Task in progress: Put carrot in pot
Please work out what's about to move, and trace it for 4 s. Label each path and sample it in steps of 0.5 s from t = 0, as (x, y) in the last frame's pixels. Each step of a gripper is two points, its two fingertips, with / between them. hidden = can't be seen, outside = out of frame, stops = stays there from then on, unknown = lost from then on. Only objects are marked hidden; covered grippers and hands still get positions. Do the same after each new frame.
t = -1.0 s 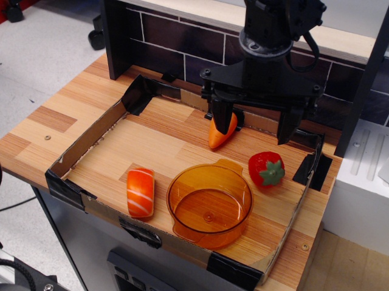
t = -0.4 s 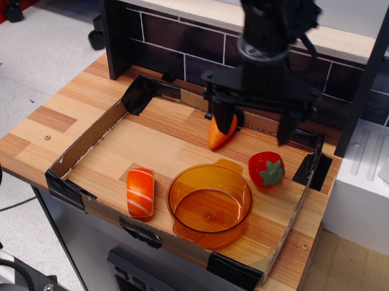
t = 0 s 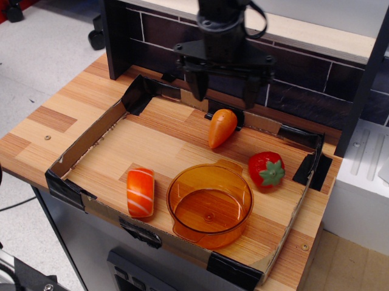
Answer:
orange toy carrot: (222, 128) (222, 128) (222, 128) (222, 125) (222, 112) (218, 116) (221, 150) (224, 184) (221, 207)
black robot gripper: (200, 101)/(249, 109) (205, 112)/(251, 121) (208, 122)/(250, 132) (208, 126)/(247, 137) (210, 114)/(243, 124) (204, 116)/(242, 127) (202, 132)/(245, 147) (200, 148)/(249, 168) (209, 130)/(265, 149)

